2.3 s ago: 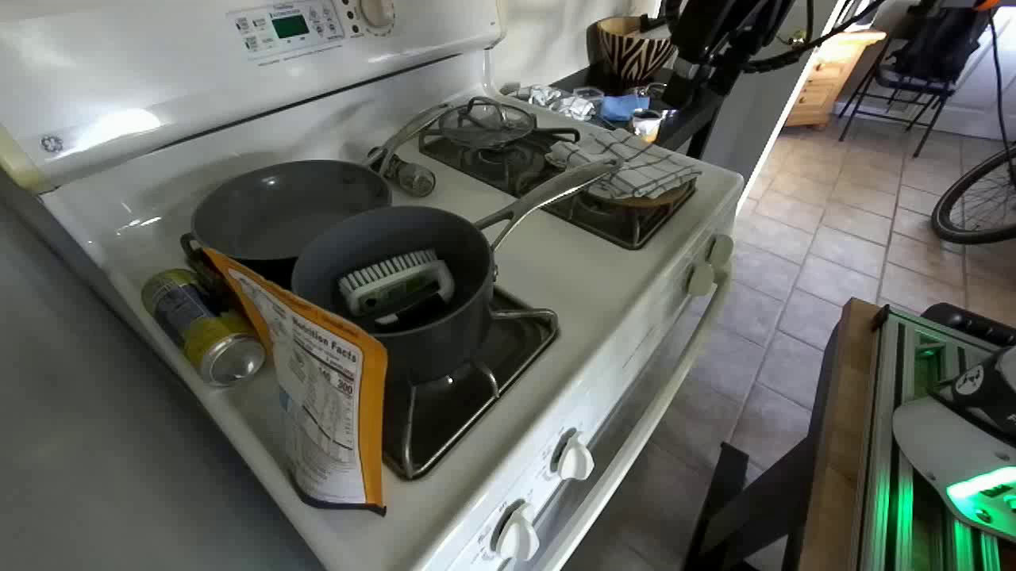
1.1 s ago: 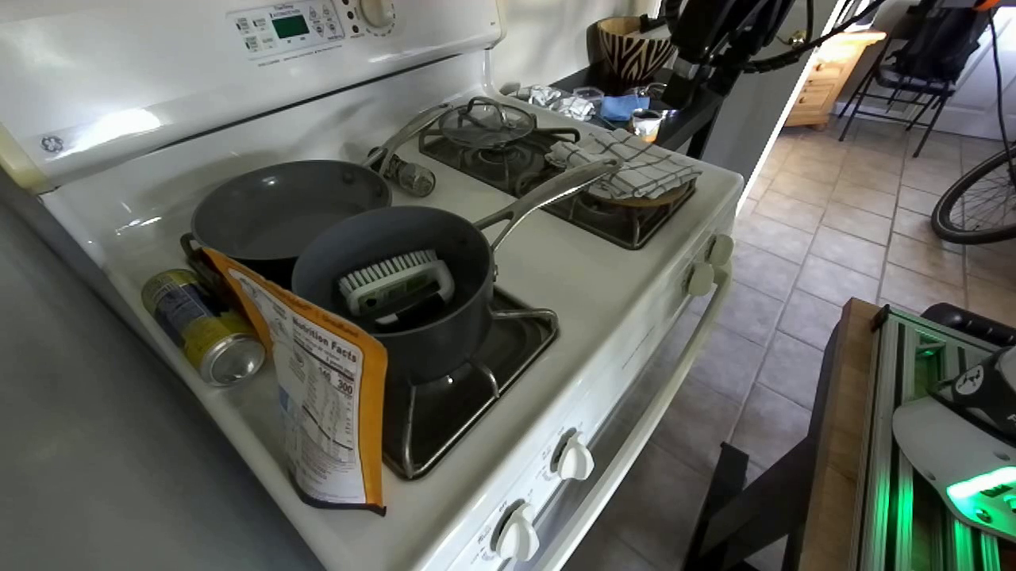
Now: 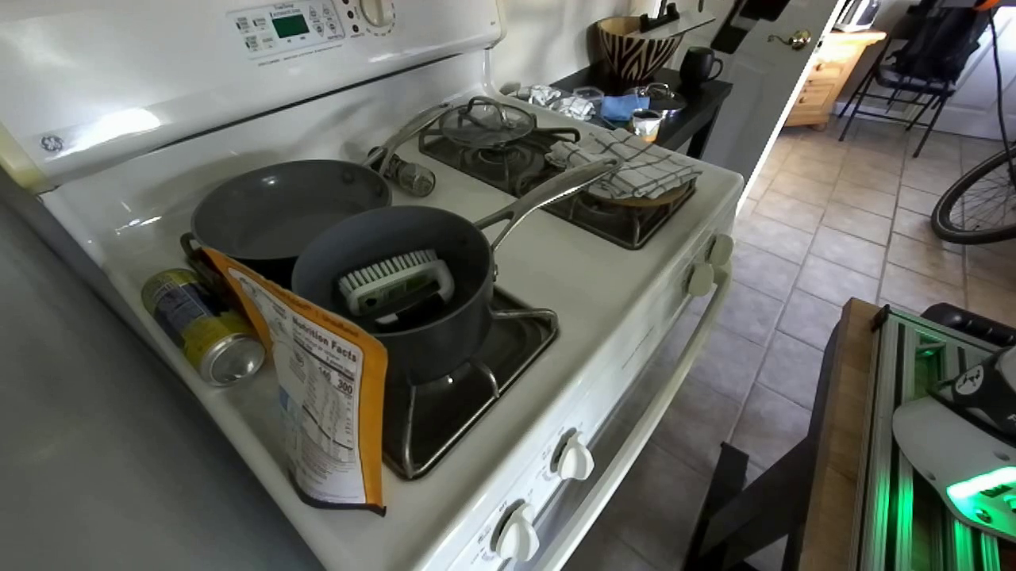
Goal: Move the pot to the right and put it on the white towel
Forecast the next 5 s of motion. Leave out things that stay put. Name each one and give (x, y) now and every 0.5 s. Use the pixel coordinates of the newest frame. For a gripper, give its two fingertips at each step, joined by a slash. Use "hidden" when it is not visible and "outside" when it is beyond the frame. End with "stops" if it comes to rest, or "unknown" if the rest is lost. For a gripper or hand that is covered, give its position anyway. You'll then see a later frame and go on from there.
gripper: outside/(720, 46) outside/(730, 15) outside/(707, 11) outside/(626, 20) outside/(591, 40) outside/(591, 38) (543, 6)/(619, 72) (587, 92)/(660, 143) (558, 151)/(613, 202) (546, 173)/(596, 222) (521, 201)/(578, 246)

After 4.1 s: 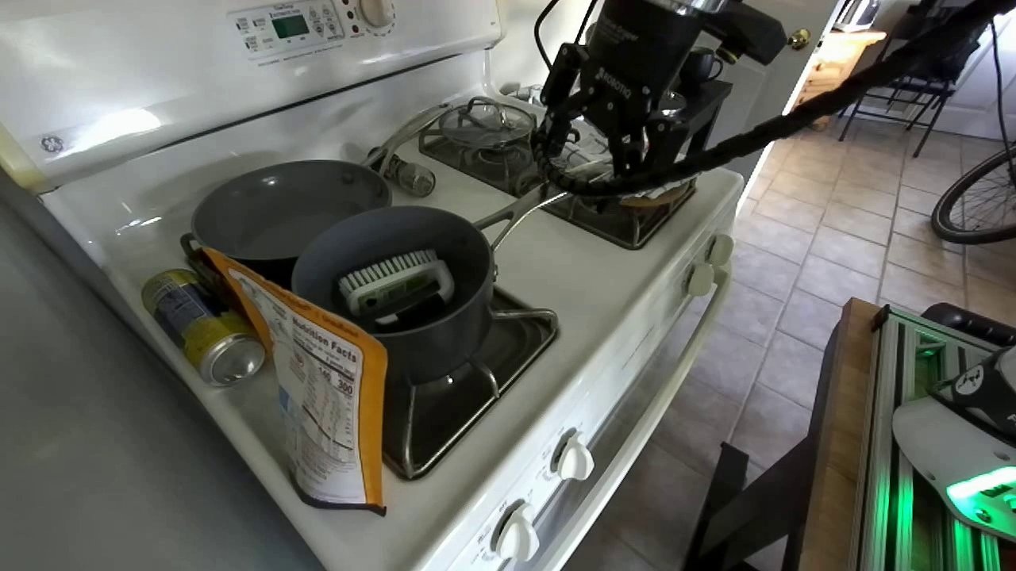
dark saucepan with metal handle: (403, 289) (403, 289) (403, 289) (403, 289) (403, 289) (399, 301) (403, 306) (408, 284) (413, 258) (429, 224) (497, 163)
white and green scrub brush: (395, 285) (395, 285) (395, 285) (395, 285) (395, 285) (389, 297) (392, 301) (399, 280) (406, 256) (423, 225) (487, 166)
gripper: (551, 158)/(603, 209) (541, 179)/(595, 228) (518, 208)/(574, 251) (517, 229)/(549, 254) (523, 244)/(526, 247) (515, 248)/(517, 251) (513, 244)/(516, 246) (514, 238)/(517, 241) (522, 202)/(525, 204) (537, 171)/(539, 173) (602, 115)/(604, 117)

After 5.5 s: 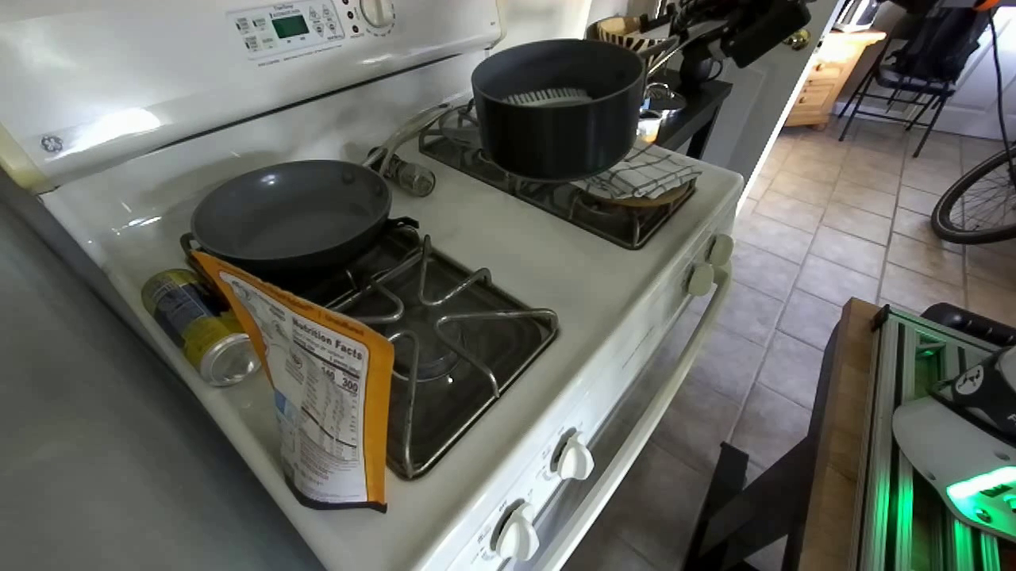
dark saucepan with metal handle: (565, 106) (596, 105) (611, 103) (616, 107) (620, 111) (621, 119) (625, 125) (632, 133) (647, 136) stops
white and green scrub brush: (549, 113) (584, 113) (599, 111) (603, 116) (608, 120) (610, 130) hidden hidden hidden hidden hidden
gripper: (675, 67)/(676, 69) (703, 72)/(704, 73) (715, 70)/(716, 71) (720, 72)/(720, 73) (721, 77)/(721, 78) (719, 87)/(719, 88) (727, 96)/(727, 97) (748, 131)/(748, 132) (772, 128)/(773, 129) (772, 128)/(773, 130) (763, 109)/(767, 132)

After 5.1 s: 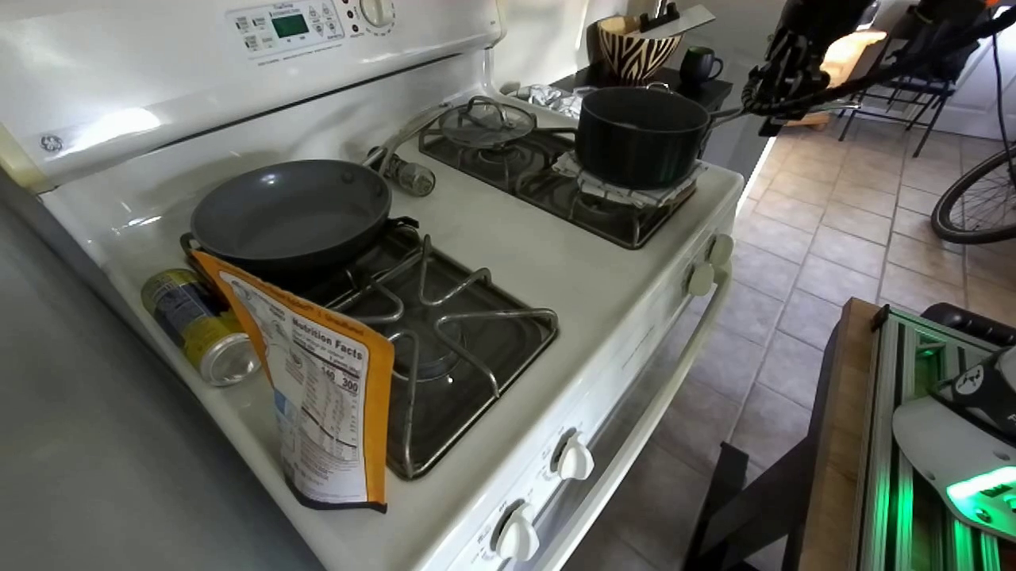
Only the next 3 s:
gripper: (761, 102)/(766, 133) (751, 84)/(760, 127) (742, 89)/(752, 127) (729, 106)/(737, 142) (696, 113)/(699, 149) (682, 119)/(682, 153) (689, 120)/(696, 153)

